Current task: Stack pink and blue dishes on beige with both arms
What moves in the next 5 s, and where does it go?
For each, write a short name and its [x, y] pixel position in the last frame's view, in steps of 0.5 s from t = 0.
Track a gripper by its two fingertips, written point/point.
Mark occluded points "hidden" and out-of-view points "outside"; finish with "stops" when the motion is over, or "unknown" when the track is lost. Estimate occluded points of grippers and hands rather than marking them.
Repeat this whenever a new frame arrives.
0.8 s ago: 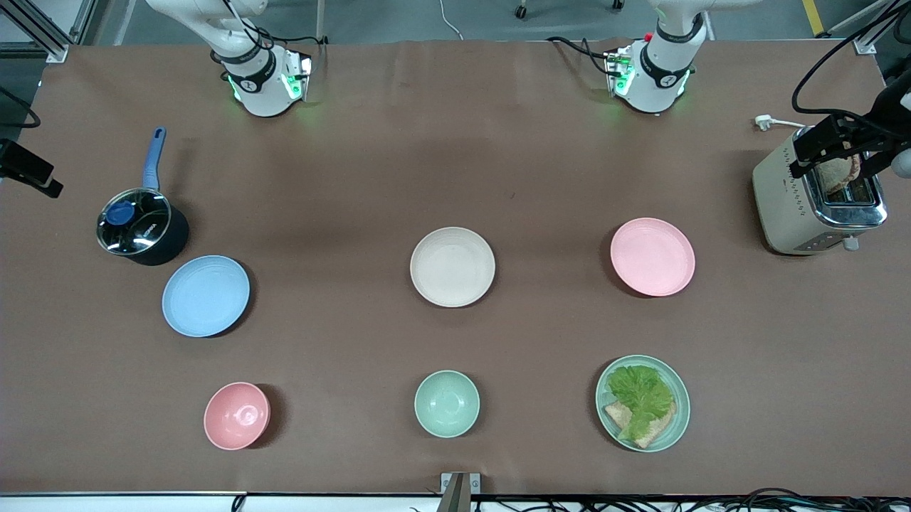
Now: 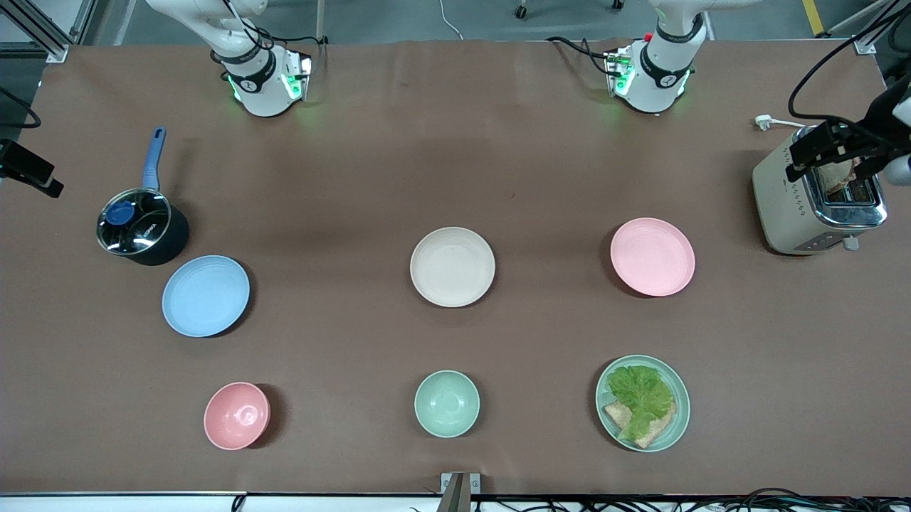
pink plate: [652, 256] [652, 256] [651, 256] [651, 256] [648, 256] [640, 257] [610, 257] [516, 268] [468, 272] [461, 270] [453, 268]
blue plate: [206, 296] [206, 296] [206, 296] [206, 296] [207, 296] [205, 296] [186, 298] [211, 293] [262, 284] [337, 272] [412, 260]
robot's left gripper: [793, 176]/[856, 175] [738, 239]/[787, 237] [678, 267]/[716, 269] [666, 273]/[698, 274] [669, 265]/[689, 267] [682, 263]/[685, 264] [642, 259]/[644, 260] [533, 261]/[535, 261] [495, 263]/[497, 263] [495, 250]/[521, 247] [564, 270]/[607, 265]
robot's right gripper: outside/[58, 192] [35, 243]/[87, 245] [100, 298]/[136, 292] [141, 299]/[167, 293] [168, 292]/[184, 289] [175, 294]/[176, 294] [139, 294]/[141, 294] [142, 286]/[144, 286] [224, 272]/[226, 272] [300, 246]/[302, 247] [371, 245]/[373, 246]

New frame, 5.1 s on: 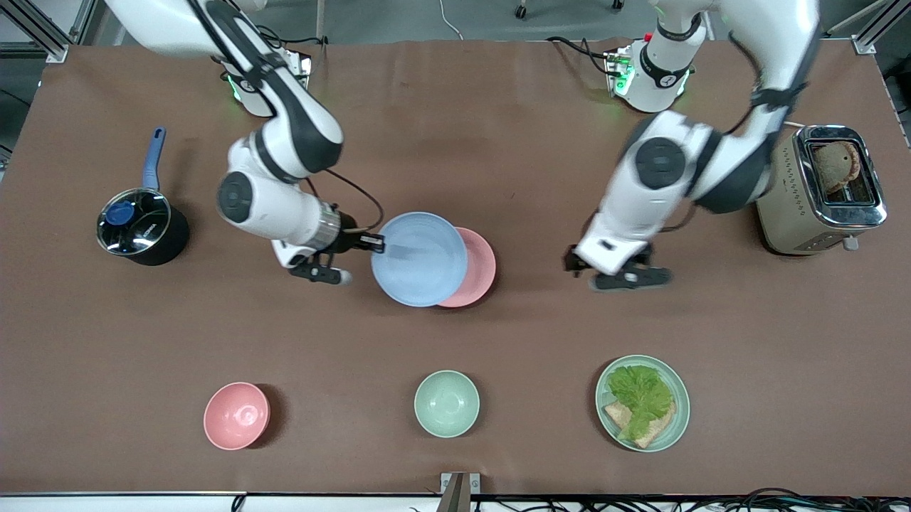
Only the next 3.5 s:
blue plate: [420, 259] [434, 258] [448, 257] stops
robot's left gripper: [576, 273]/[620, 269] [687, 269]/[740, 269] [788, 202]/[851, 204] [843, 157]/outside [835, 161]/[904, 161] [823, 155]/[892, 155] [821, 156]/[888, 156] [815, 156]/[881, 157]
robot's right gripper: [378, 247]/[381, 247] [405, 254]/[407, 254] [411, 248]/[414, 248] [405, 248]/[419, 250] [285, 275]/[326, 278] [99, 254]/[149, 269] outside/[56, 189] outside/[42, 182]

